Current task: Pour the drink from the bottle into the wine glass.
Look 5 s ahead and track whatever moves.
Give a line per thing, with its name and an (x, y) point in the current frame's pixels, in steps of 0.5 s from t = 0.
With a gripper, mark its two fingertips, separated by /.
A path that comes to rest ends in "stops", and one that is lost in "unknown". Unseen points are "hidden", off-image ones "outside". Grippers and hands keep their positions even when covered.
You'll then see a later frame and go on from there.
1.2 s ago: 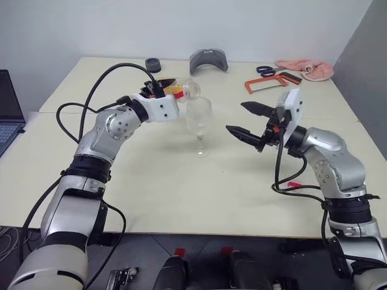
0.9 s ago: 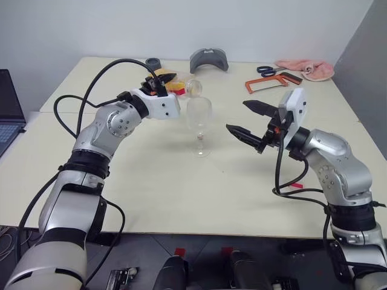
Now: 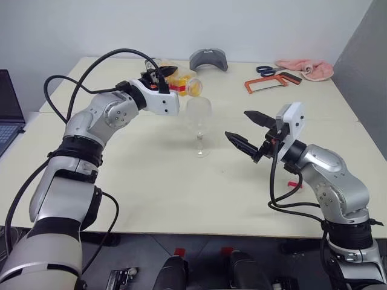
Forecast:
clear plastic juice bottle: (172, 77) (169, 73) (168, 69) (168, 67) (168, 65) (169, 63) (169, 61) (169, 64) (169, 67) (148, 93) (119, 122)
left gripper: (178, 67)/(169, 88) (176, 64)/(166, 84) (174, 60)/(164, 81) (174, 57)/(164, 78) (175, 56)/(165, 77) (176, 54)/(165, 75) (176, 51)/(165, 72) (174, 52)/(166, 74) (173, 53)/(166, 77) (153, 83)/(141, 96) (127, 120)/(106, 120)
right gripper: (244, 112)/(225, 132) (241, 117)/(223, 137) (239, 117)/(220, 137) (238, 116)/(218, 137) (238, 116)/(218, 138) (237, 116)/(217, 137) (236, 118)/(216, 138) (234, 119)/(214, 140) (232, 121)/(213, 142) (211, 127)/(194, 151) (186, 134)/(170, 161)

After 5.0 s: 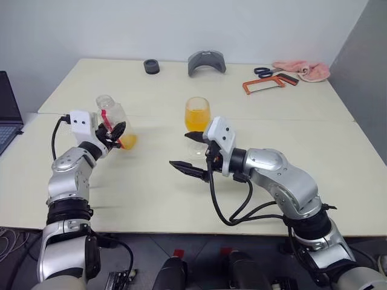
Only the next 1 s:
left gripper: (125, 122)/(104, 121) (130, 125)/(100, 123) (130, 140)/(102, 136)
right gripper: (184, 135)/(169, 161) (185, 131)/(170, 157) (212, 148)/(196, 169)

